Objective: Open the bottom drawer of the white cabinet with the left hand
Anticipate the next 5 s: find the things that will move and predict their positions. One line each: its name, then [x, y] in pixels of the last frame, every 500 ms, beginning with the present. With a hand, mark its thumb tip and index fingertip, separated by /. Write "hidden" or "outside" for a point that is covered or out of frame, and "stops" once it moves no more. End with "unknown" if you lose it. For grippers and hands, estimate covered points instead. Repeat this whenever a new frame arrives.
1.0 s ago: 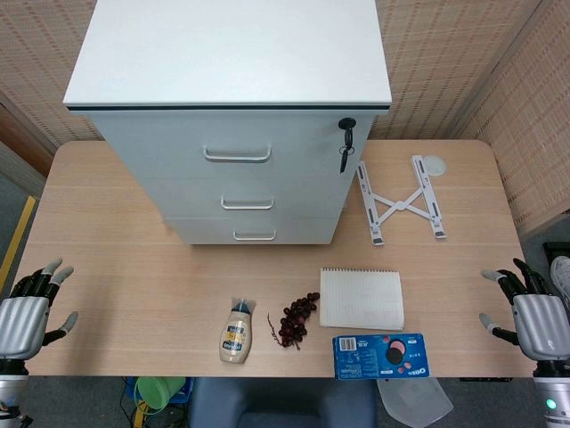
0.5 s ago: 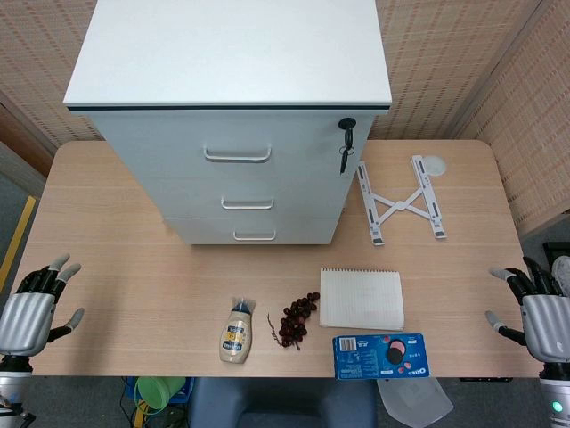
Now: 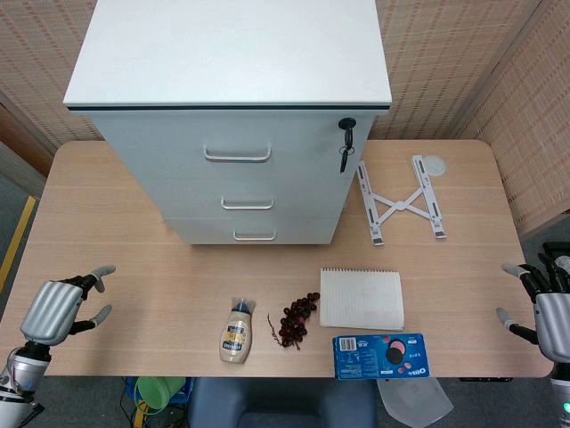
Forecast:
white drawer with handle: [254, 230] [254, 230] [254, 230] [254, 230] [254, 230] [254, 231] [254, 232] [254, 236] [254, 239] stops
left robot hand: [110, 307]/[114, 267] [161, 291]/[178, 268] [198, 282]/[217, 258] [226, 274]/[245, 248] [235, 266]/[253, 242] [238, 263]/[255, 239] [238, 264]/[254, 240] [234, 270]/[251, 246] [230, 277]/[247, 253] [225, 281]/[243, 257] [224, 286]/[241, 261]
right robot hand: [498, 309]/[503, 266] [498, 310]/[502, 267] [496, 312]/[499, 268] [497, 314]/[500, 271] [500, 316]/[504, 273] [503, 317]/[507, 273] [506, 314]/[511, 271] [505, 317]/[510, 274] stops

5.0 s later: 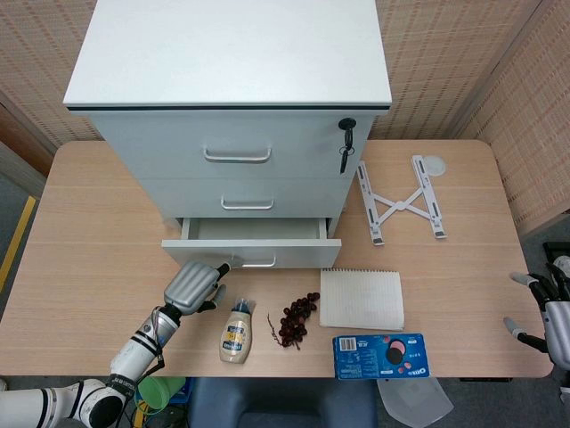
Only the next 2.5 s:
white drawer with handle: [254, 243] [254, 247] [253, 251] [253, 255] stops
left robot hand: [224, 286]/[241, 261] [223, 293]/[240, 269] [221, 300]/[240, 276] [221, 311]/[240, 287] [222, 315]/[240, 291] [170, 301]/[178, 291]

